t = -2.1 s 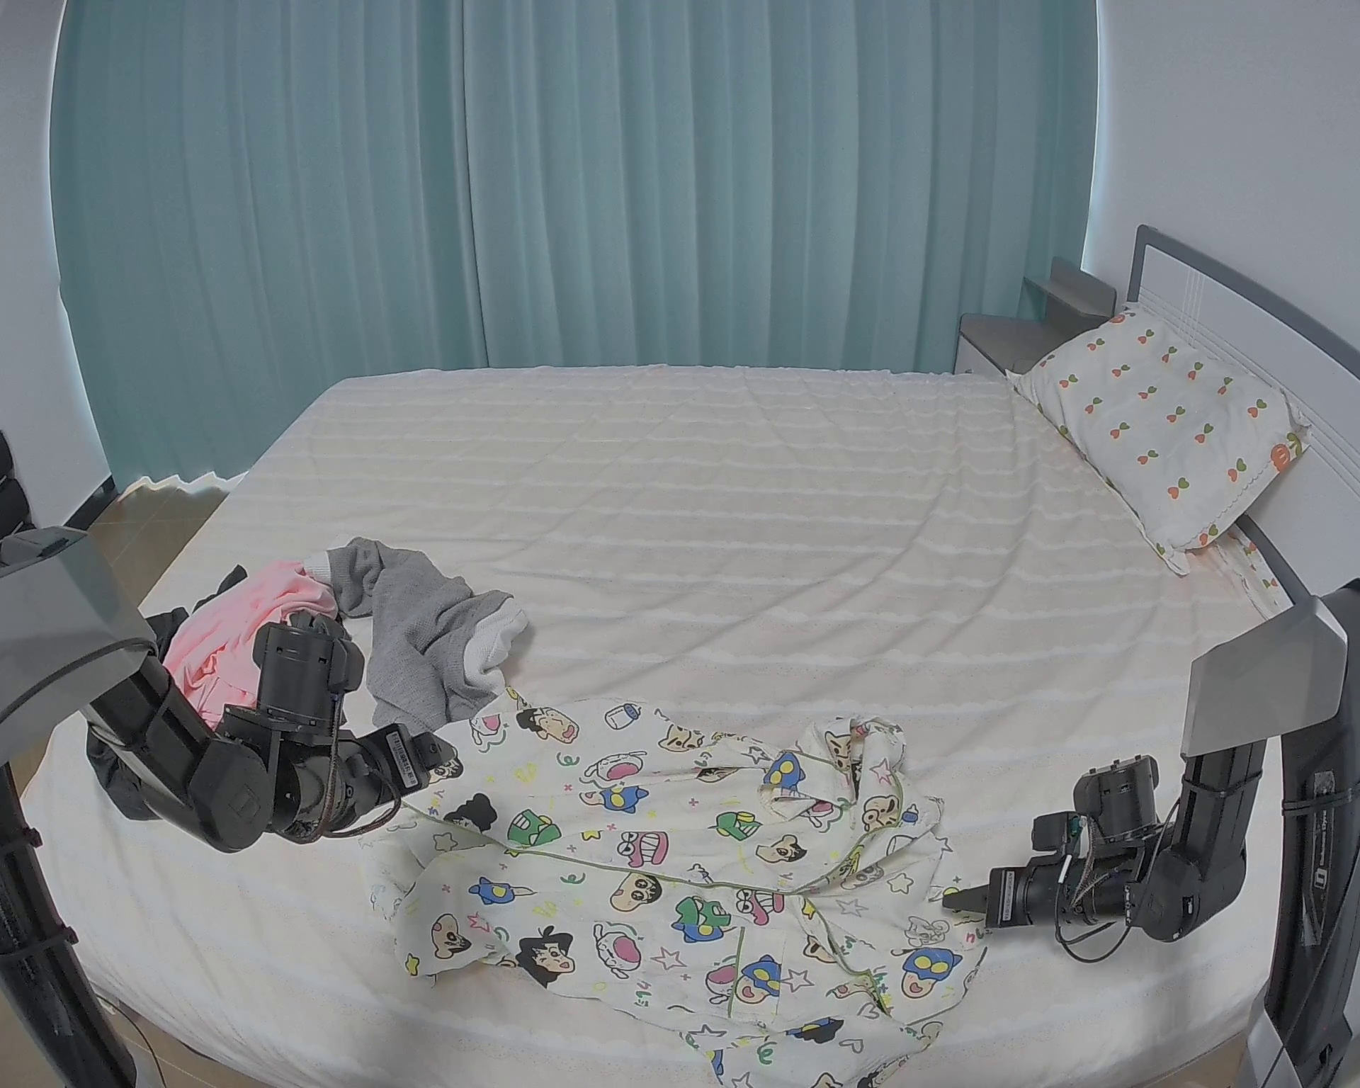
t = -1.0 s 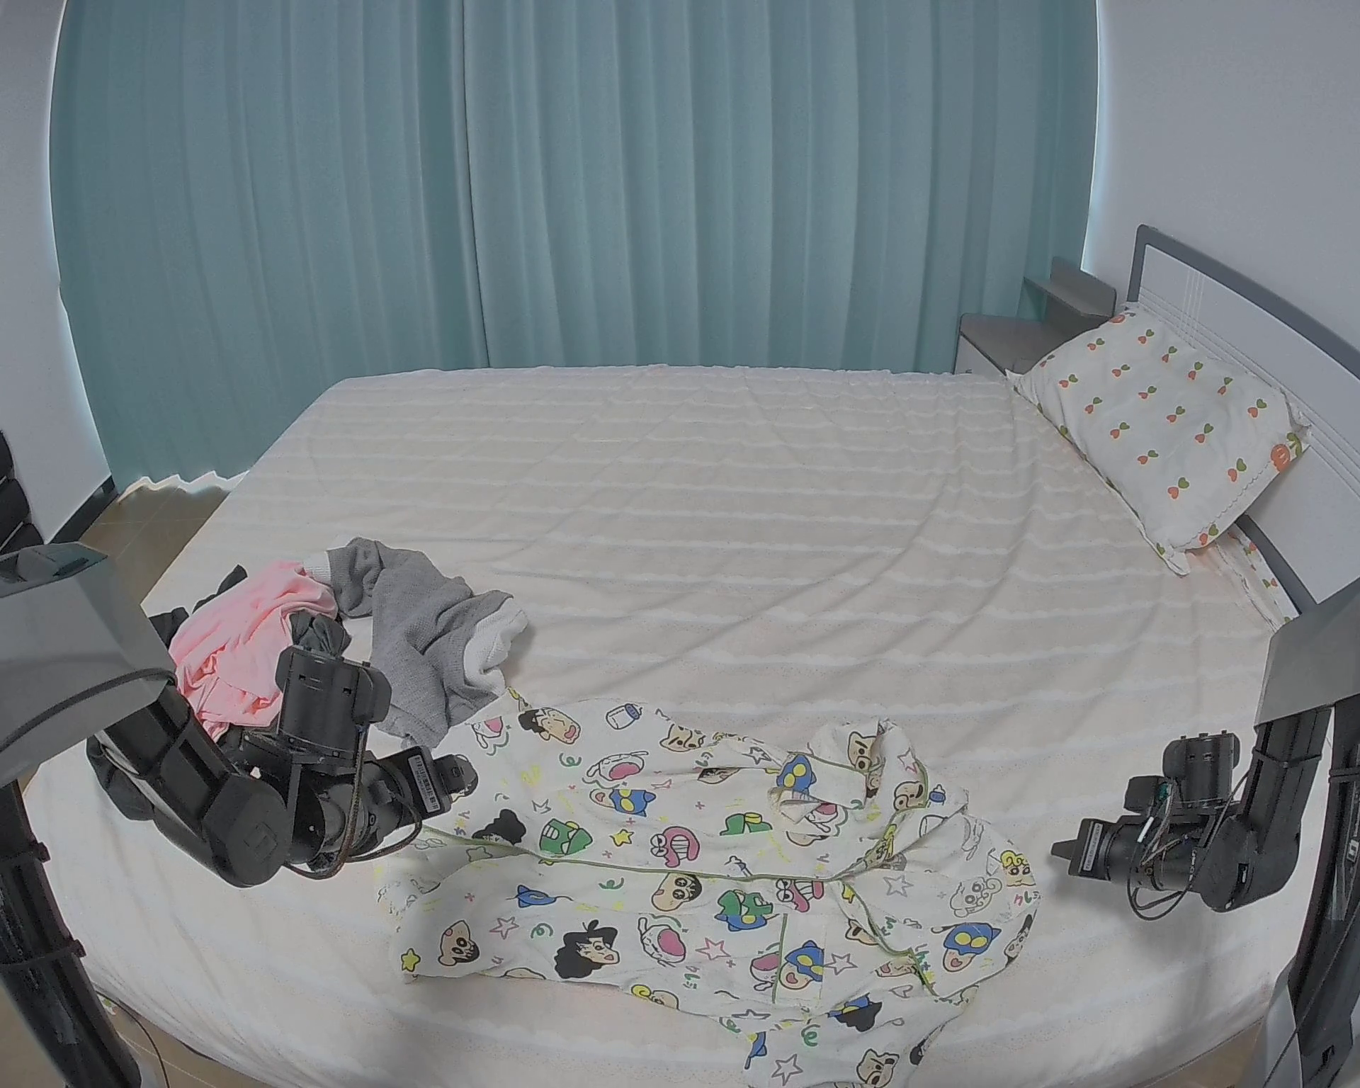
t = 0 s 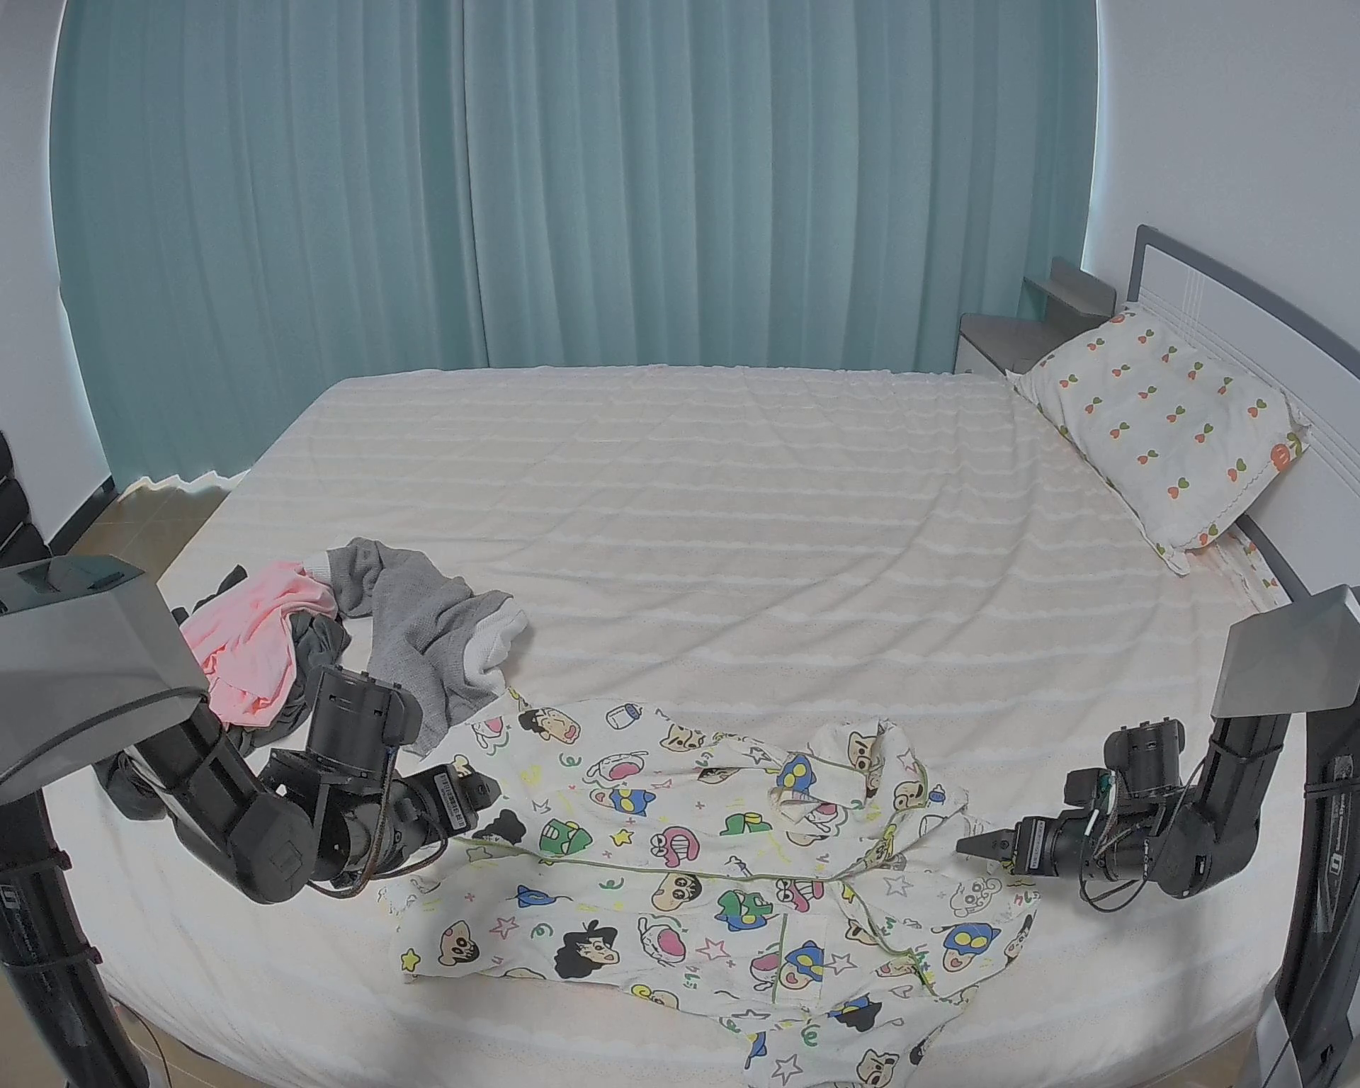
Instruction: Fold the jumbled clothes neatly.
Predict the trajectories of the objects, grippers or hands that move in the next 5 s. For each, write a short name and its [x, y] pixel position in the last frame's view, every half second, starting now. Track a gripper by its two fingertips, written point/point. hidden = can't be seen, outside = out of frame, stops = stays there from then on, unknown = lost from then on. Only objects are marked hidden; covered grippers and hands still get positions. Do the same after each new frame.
white cartoon-print pajama shirt: [716, 878] [733, 873] [750, 868] [767, 863] [790, 859] stops
robot's left gripper: [398, 820]/[492, 788] [399, 824]/[492, 792] [391, 826]/[485, 796] [397, 824]/[492, 794] [413, 847]/[507, 817] [440, 848]/[525, 800] [480, 847]/[557, 787] [490, 846]/[562, 784] [490, 864]/[562, 805] stops
robot's right gripper: [958, 840]/[1020, 849] [985, 810]/[987, 811] [1032, 777]/[1034, 779] [1092, 767]/[1095, 768] [1114, 755]/[1120, 757] [1055, 714]/[1110, 750] [920, 671]/[972, 730] [843, 682]/[900, 748] [826, 701]/[884, 763] [859, 585]/[908, 649] [875, 599]/[930, 648]

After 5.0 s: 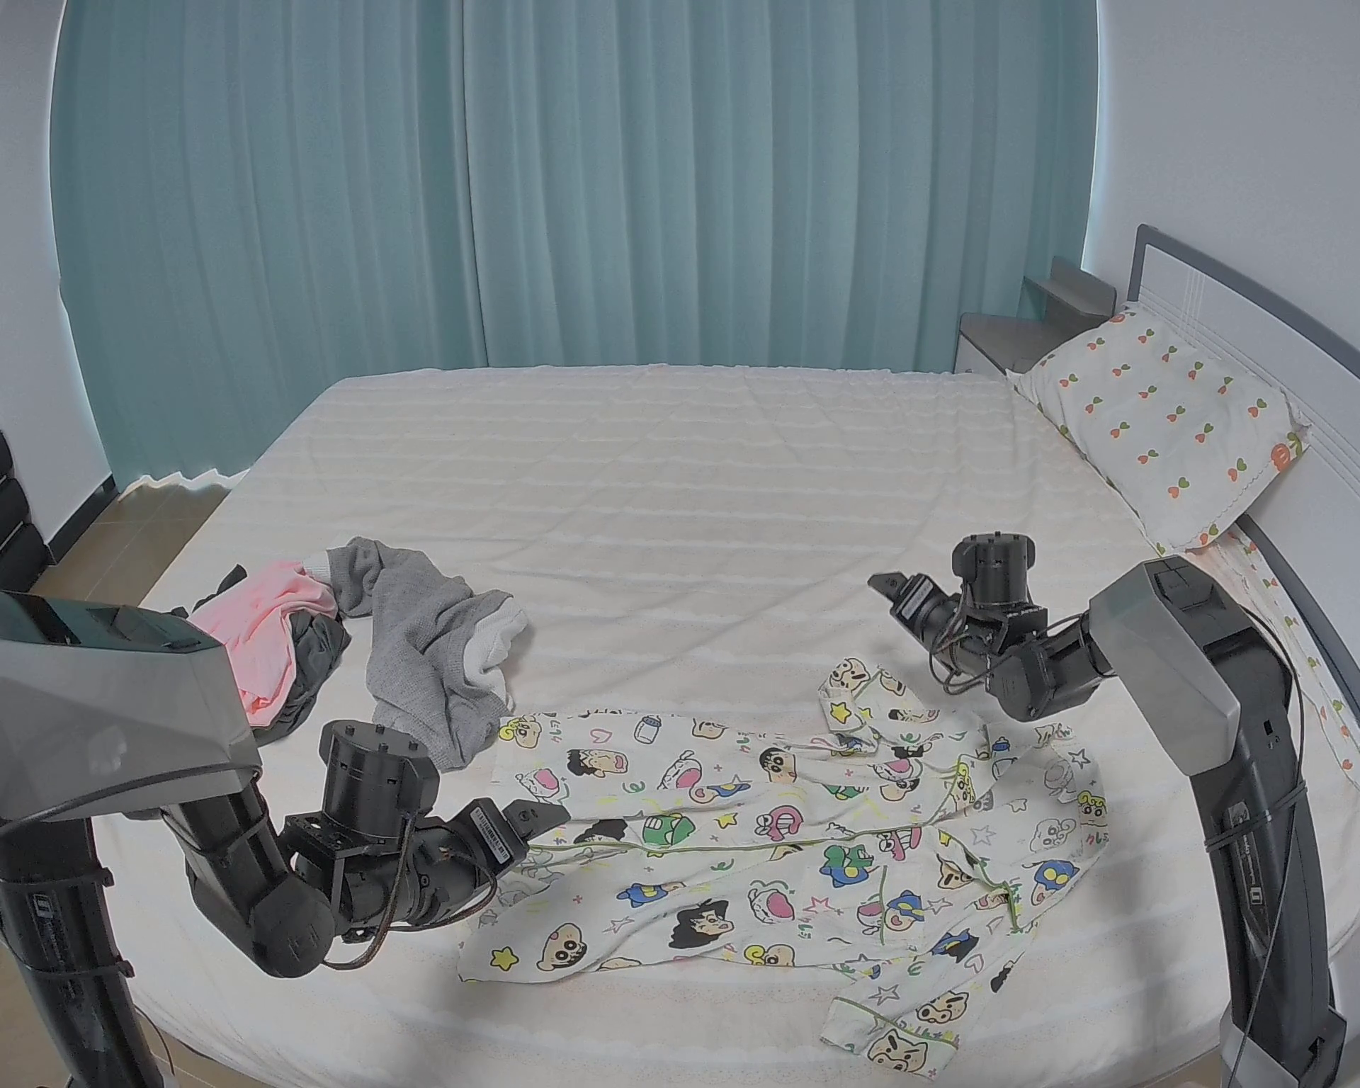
robot's left gripper: [489, 873]/[562, 815] [489, 875]/[562, 817] [488, 878]/[561, 820] [487, 878]/[561, 822] [488, 879]/[562, 822] [484, 872]/[558, 815] [487, 854]/[559, 794] [488, 817]/[557, 754] [479, 761]/[550, 697] [488, 721]/[563, 661] [502, 708]/[580, 664]
robot's right gripper: [875, 599]/[930, 648] [885, 670]/[947, 691] [858, 674]/[921, 689] [880, 690]/[883, 691] [928, 627]/[930, 628] [955, 650]/[957, 651] [982, 634]/[984, 635] [992, 644]/[994, 645] [966, 592]/[1021, 632] [972, 539]/[1028, 585] [954, 666]/[1013, 707]

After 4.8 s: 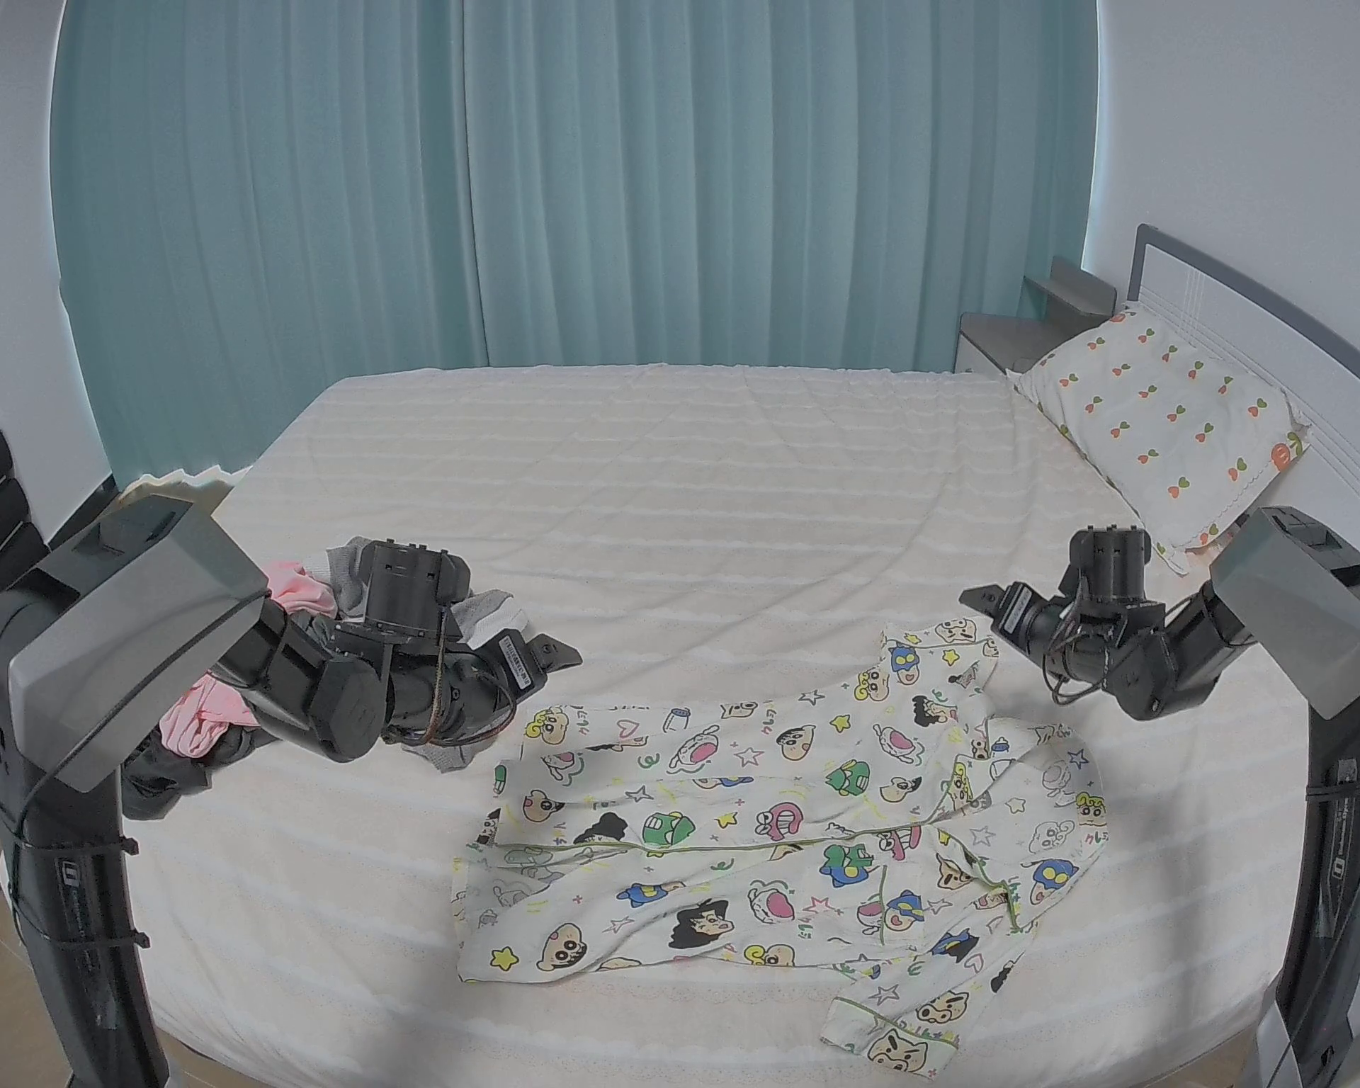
robot's left gripper: [496, 710]/[573, 659] [513, 695]/[589, 659] [513, 731]/[589, 699] [533, 739]/[608, 706] [554, 736]/[558, 735] [546, 743]/[550, 741] [556, 675]/[559, 672] [527, 651]/[530, 649] [510, 665]/[537, 644] [495, 682]/[561, 622] [473, 645]/[562, 572]
robot's right gripper: [963, 614]/[1021, 657] [942, 735]/[999, 773] [938, 778]/[993, 814] [938, 778]/[993, 815] [938, 783]/[993, 820] [938, 787]/[994, 823] [938, 788]/[993, 824] stops

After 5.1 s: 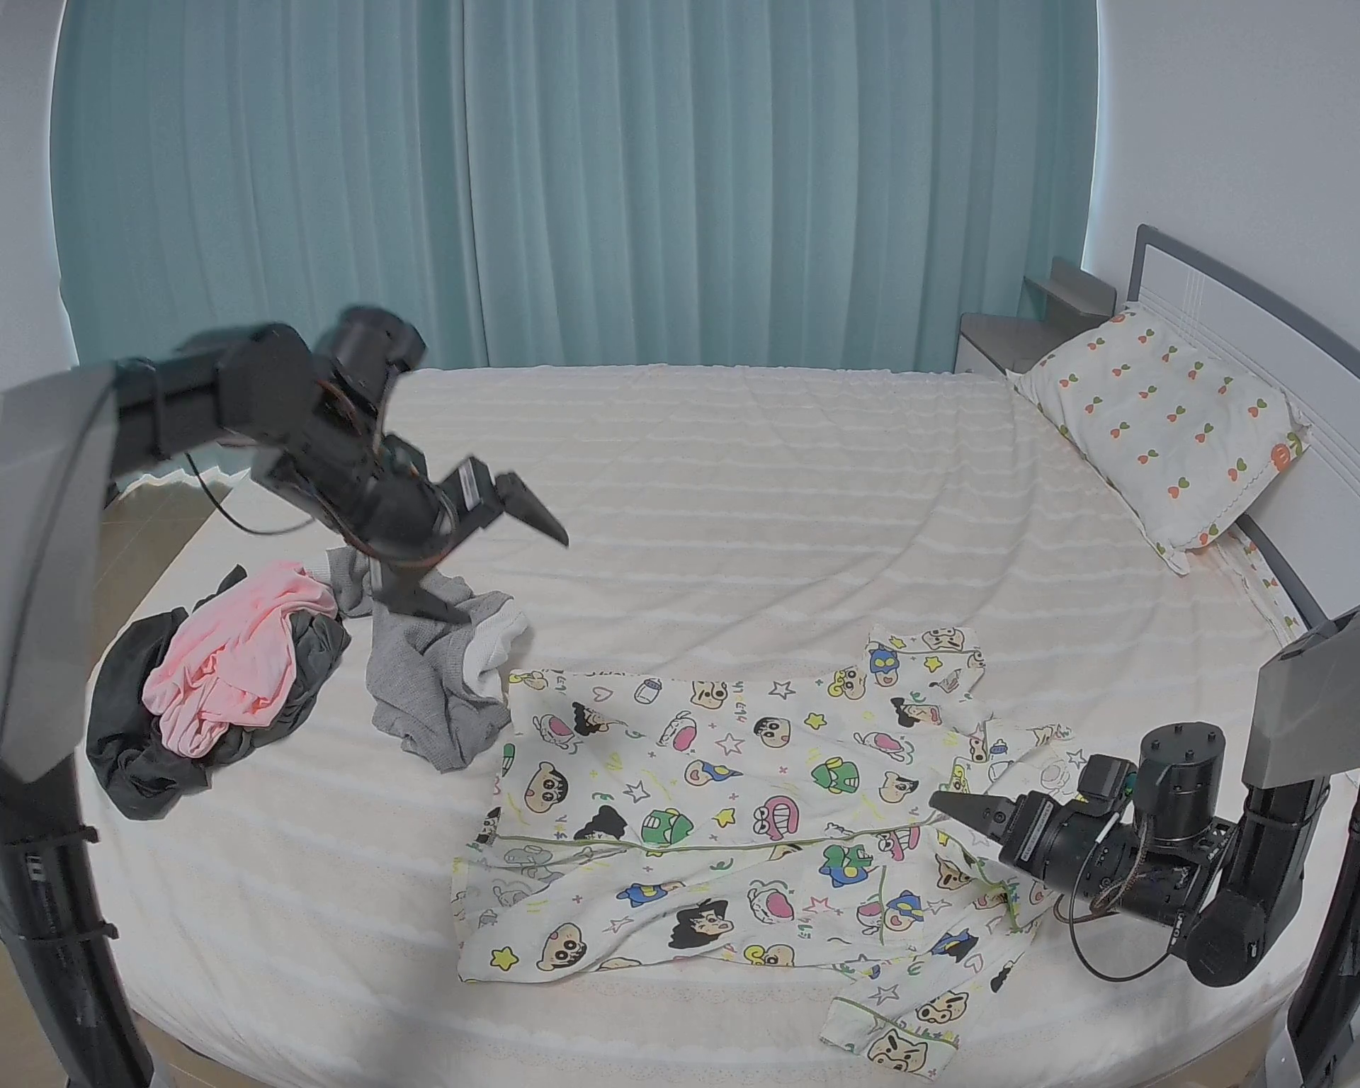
white cartoon-print pajama shirt: [786, 831] [786, 831] [786, 831] [783, 806] [781, 781] [778, 756] [778, 757] [779, 758] [780, 759] [786, 763] [793, 771]
robot's left gripper: [465, 587]/[557, 511] [431, 534]/[523, 467] [438, 751]/[526, 727] [407, 945]/[498, 935] [411, 971]/[490, 933] [412, 947]/[482, 893] [400, 951]/[469, 897] [396, 949]/[464, 894] [396, 949]/[464, 894] [398, 952]/[467, 898] [396, 958]/[468, 905]
robot's right gripper: [937, 798]/[993, 832] [939, 793]/[994, 827] [941, 803]/[998, 833] [948, 835]/[1012, 855] [942, 868]/[1011, 885] [903, 930]/[981, 927] [860, 945]/[942, 937] [865, 955]/[951, 945] [920, 961]/[924, 960] [980, 982]/[984, 981] [1024, 992]/[1027, 991]

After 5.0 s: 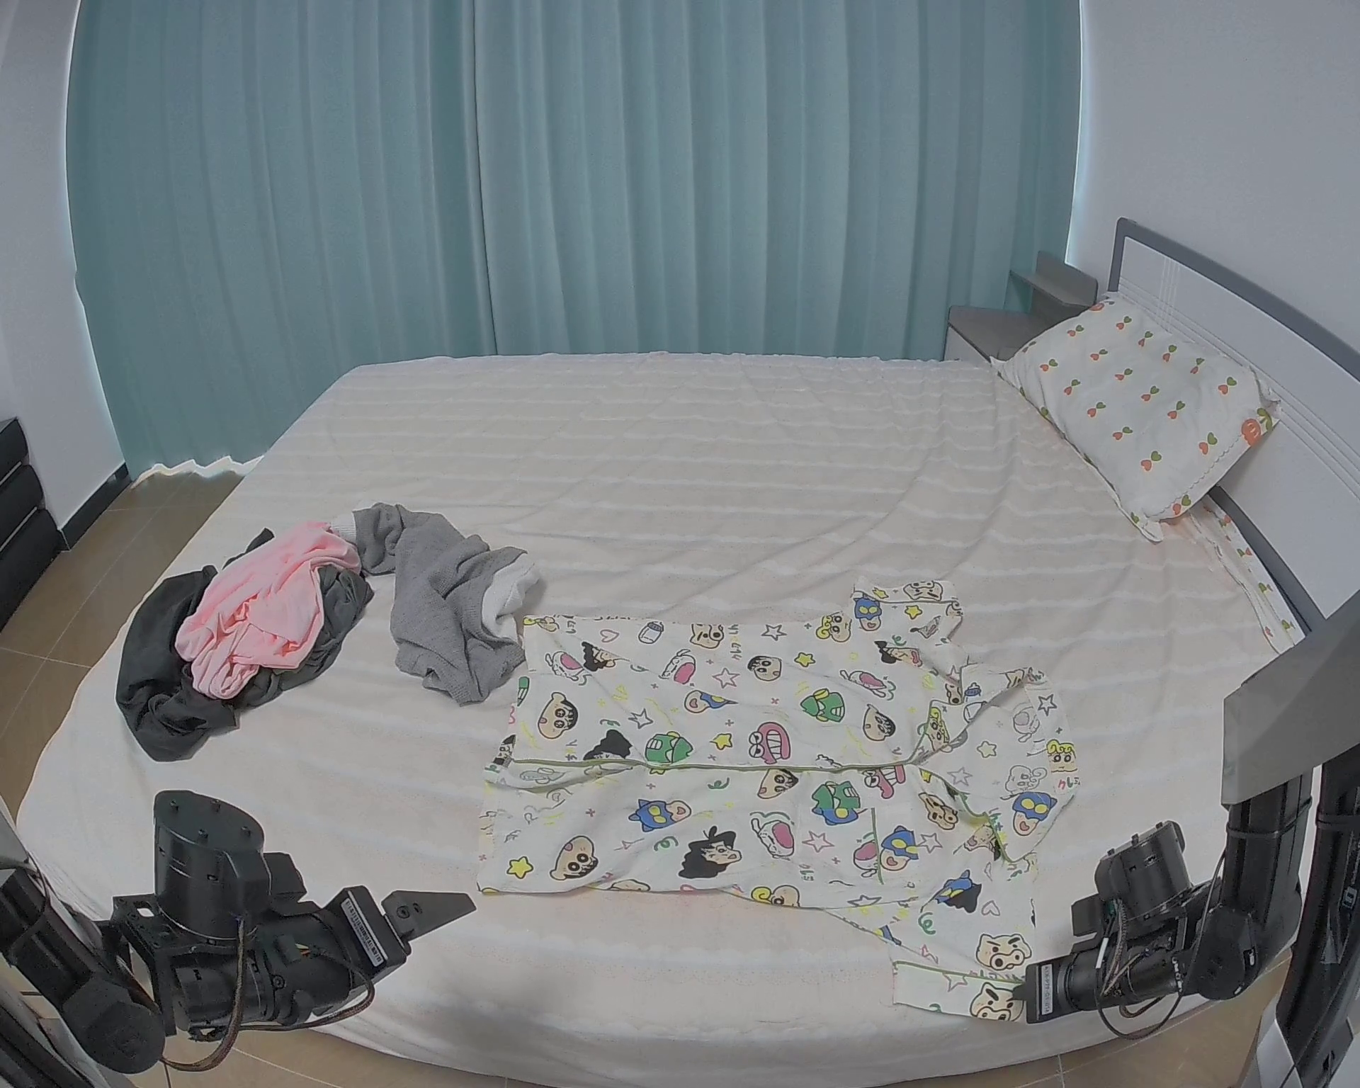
white cartoon-print pajama shirt: [793, 771] [799, 784] [803, 795] [803, 795] [803, 795] [803, 795] [803, 795] [799, 797] [790, 802] stops
robot's left gripper: [396, 958]/[468, 905] [397, 962]/[470, 909] [408, 950]/[481, 894] [421, 891]/[502, 843] [442, 903]/[536, 903] [474, 885]/[568, 903] [491, 884]/[553, 898] [496, 917]/[501, 918] [469, 939]/[473, 940] [449, 950]/[482, 961] [424, 899]/[528, 902]
robot's right gripper: [1024, 992]/[1027, 991] [1042, 1021]/[1046, 1020] [1056, 1037]/[1060, 1036] [1026, 1045]/[1090, 1020] [996, 1008]/[1076, 984] [991, 996]/[1071, 973] [991, 995]/[1071, 971] [992, 997]/[1071, 973] [989, 1002]/[1069, 977] [987, 1015]/[1067, 988] [986, 1016]/[1067, 988]

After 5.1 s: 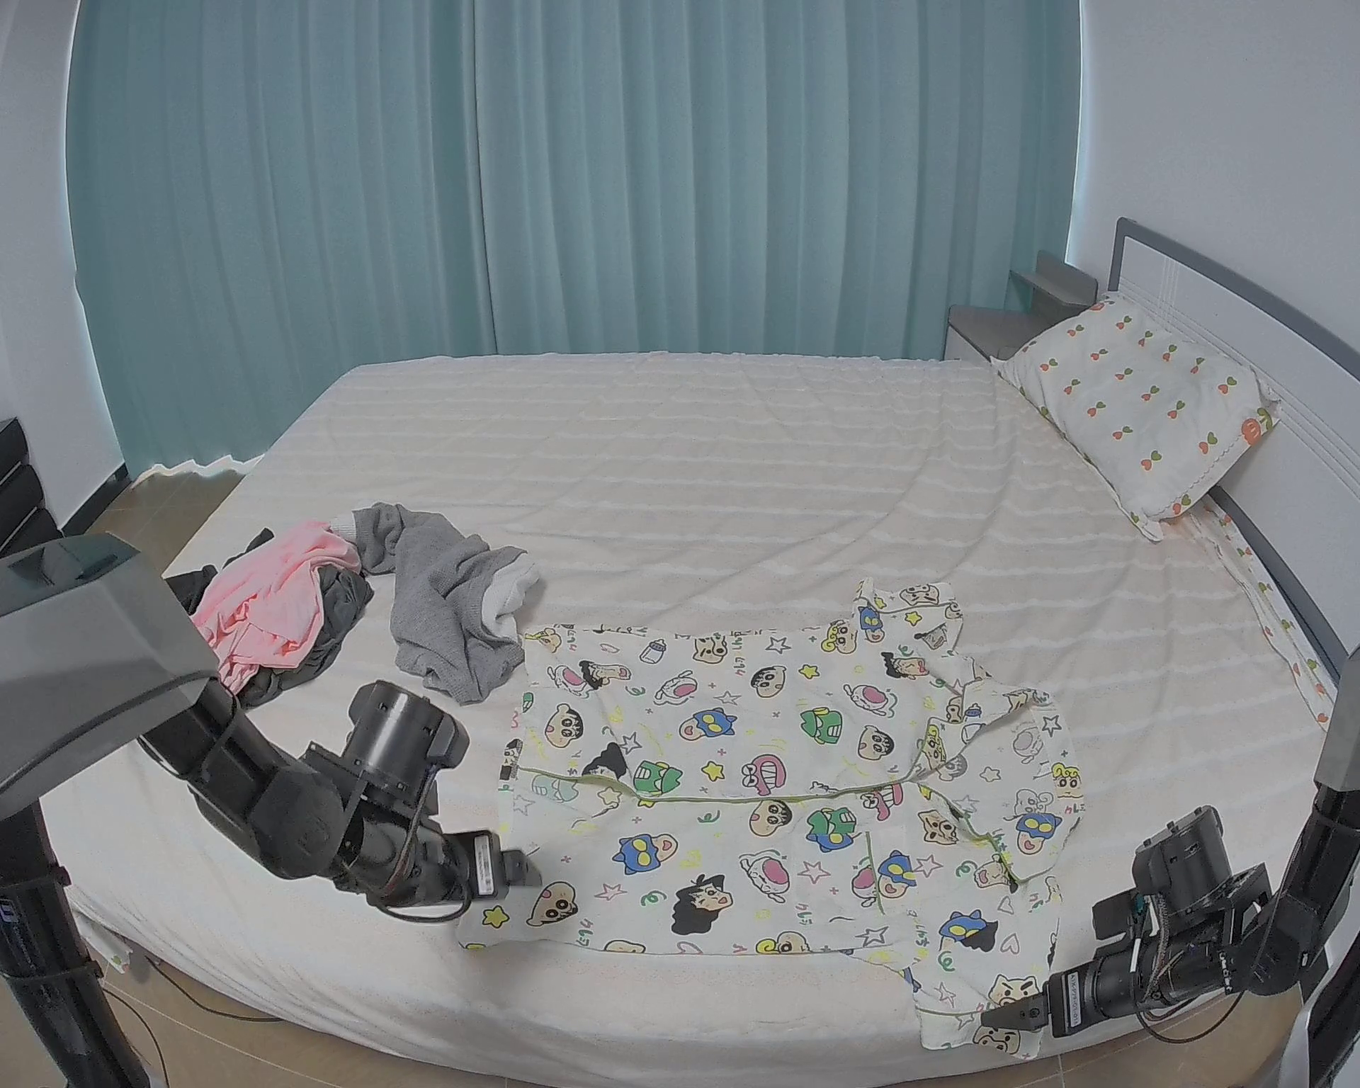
robot's left gripper: [438, 882]/[540, 863] [473, 853]/[561, 802] [476, 858]/[569, 825] [513, 883]/[615, 863] [547, 889]/[649, 861] [576, 877]/[670, 823] [474, 837]/[553, 777] [479, 845]/[565, 800] [494, 855]/[585, 821] [553, 849]/[561, 846] [555, 851]/[559, 849]

